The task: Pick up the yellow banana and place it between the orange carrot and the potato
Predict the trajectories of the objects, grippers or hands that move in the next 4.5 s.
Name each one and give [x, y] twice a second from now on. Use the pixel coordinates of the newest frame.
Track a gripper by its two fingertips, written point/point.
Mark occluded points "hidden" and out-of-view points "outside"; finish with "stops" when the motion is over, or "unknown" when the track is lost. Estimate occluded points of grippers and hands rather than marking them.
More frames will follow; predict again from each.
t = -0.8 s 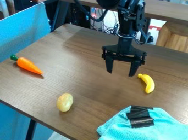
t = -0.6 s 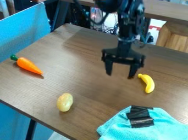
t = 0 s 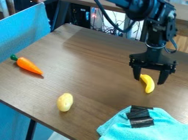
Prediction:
yellow banana: [148, 83] [148, 83] [148, 83] [147, 85] [111, 81] [71, 75] [55, 73] [53, 79] [56, 80] [57, 80]
black robot gripper: [137, 80]/[159, 84] [141, 80]/[161, 85] [142, 84]/[159, 89] [140, 89]/[153, 94] [105, 85]/[116, 90] [66, 79]/[76, 84] [50, 78]/[60, 83] [49, 84]/[58, 88] [47, 79]/[62, 83] [61, 61]/[78, 68]

